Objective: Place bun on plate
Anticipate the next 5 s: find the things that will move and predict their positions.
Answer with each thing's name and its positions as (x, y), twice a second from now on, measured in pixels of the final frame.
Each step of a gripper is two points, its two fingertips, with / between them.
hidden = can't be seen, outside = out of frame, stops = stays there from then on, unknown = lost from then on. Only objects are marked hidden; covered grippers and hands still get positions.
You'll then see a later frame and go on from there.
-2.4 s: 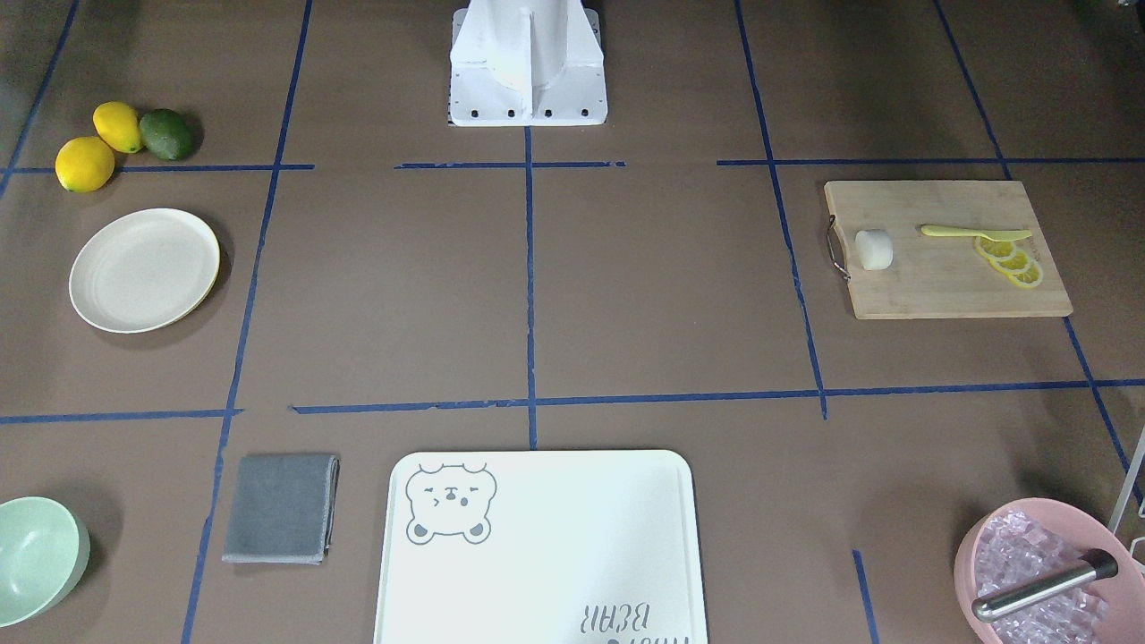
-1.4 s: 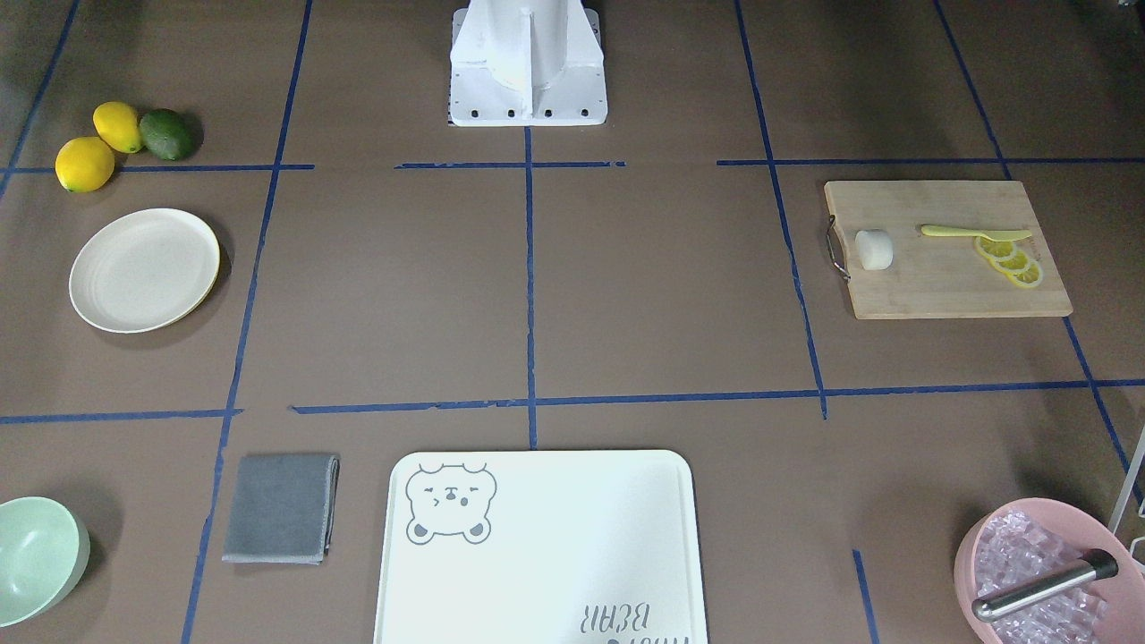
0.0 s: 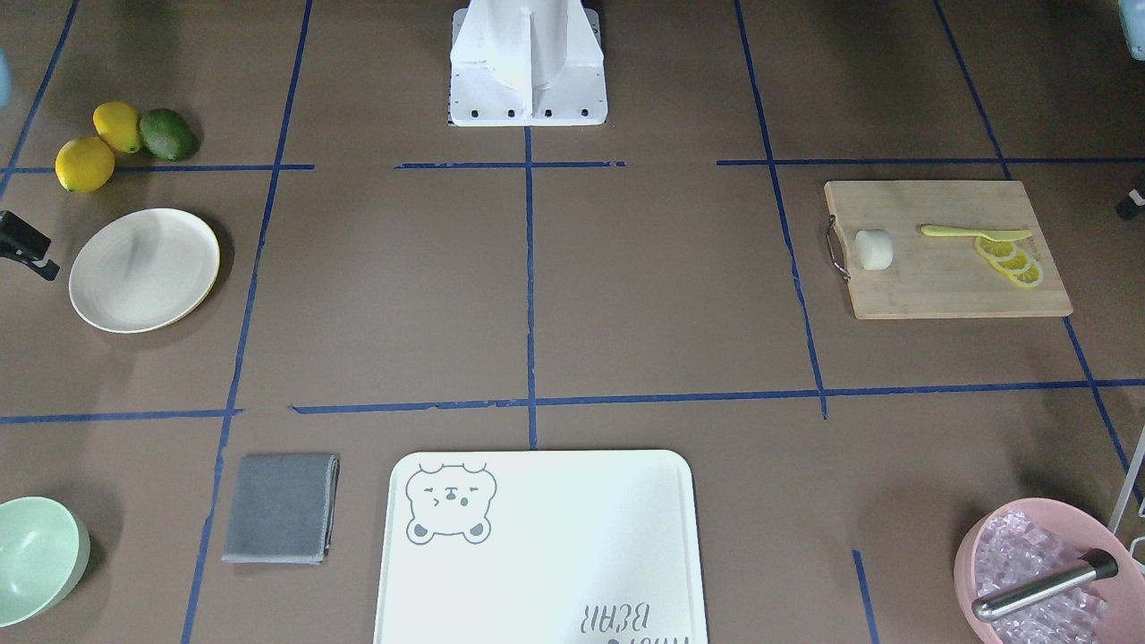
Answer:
round white plate: (145, 270) (145, 270) (145, 270) (148, 271) (150, 273) (179, 275) (300, 283) (420, 291) (511, 288) (522, 289) (527, 290)
robot's right gripper: (51, 276)/outside (92, 271)/(31, 272) (107, 267)/(54, 268) (102, 268)/(61, 269) (88, 270)/(77, 270) (82, 265)/(79, 266) (160, 288)/(158, 288) (353, 291)/(350, 292) (448, 281)/(445, 282) (461, 278)/(458, 279) (472, 277)/(448, 279)

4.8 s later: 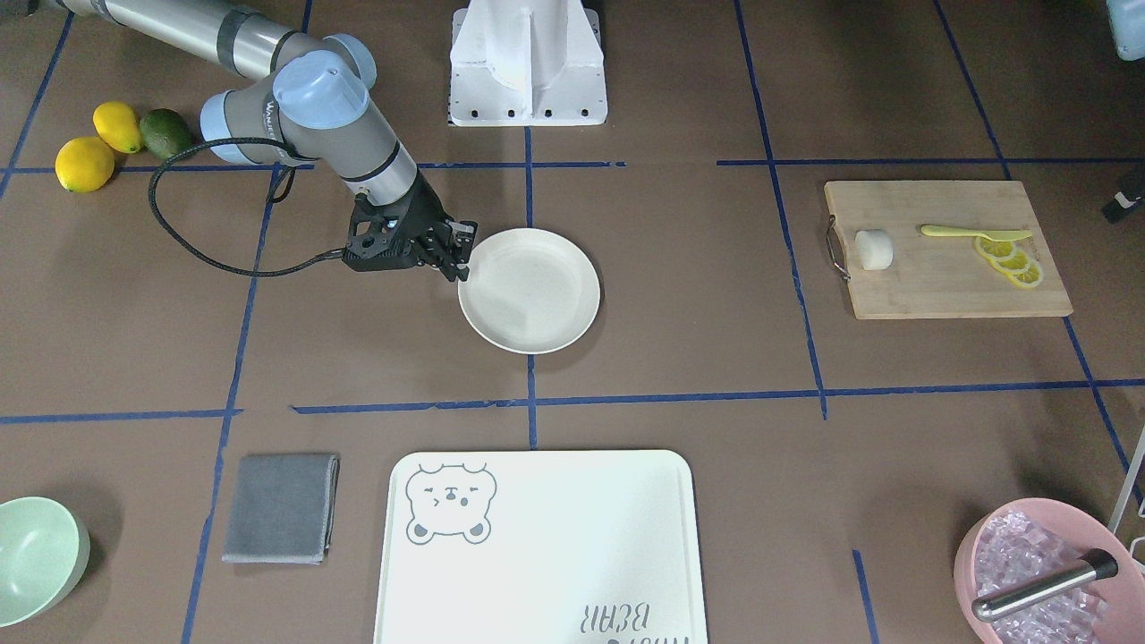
small white bun: (873, 249) (873, 249) (873, 249) (873, 249) (873, 249) (873, 249) (873, 249) (875, 250) (866, 244) (853, 235) (823, 227)
robot's left gripper: outside/(1110, 216) (1123, 224)/(1063, 229) (996, 233)/(935, 241) (927, 241)/(869, 250) (925, 251)/(869, 258) (910, 247)/(856, 254) (902, 244)/(848, 250) (894, 247)/(852, 251) (887, 247)/(861, 250) (879, 242)/(862, 244) (836, 228)/(819, 230)
robot's right gripper: (466, 277)/(456, 278) (467, 277)/(420, 279) (406, 271)/(340, 270) (306, 268)/(229, 273) (222, 267)/(142, 274) (176, 268)/(94, 276) (160, 270)/(78, 277) (157, 270)/(74, 277) (155, 270)/(73, 277) (147, 269)/(65, 275) (53, 258)/outside

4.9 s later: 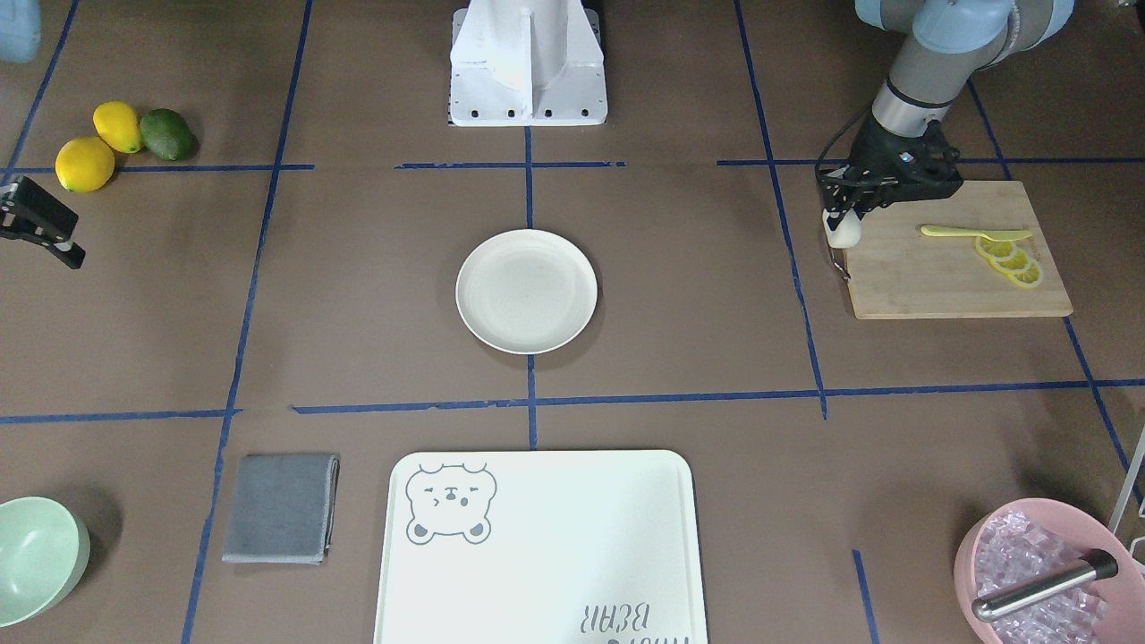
small white bun: (843, 227) (715, 226) (612, 243) (531, 262) (530, 274) stops
robot's left gripper: (849, 226)/(833, 228) (722, 226)/(704, 228) (582, 245)/(564, 247) (537, 265)/(520, 267) (537, 279)/(516, 281) (555, 274)/(501, 279) (595, 262)/(531, 265) (757, 250)/(687, 247) (967, 264)/(890, 255) outside/(1119, 255) outside
robot's right gripper: (79, 262)/outside outside outside outside outside outside outside outside outside stops

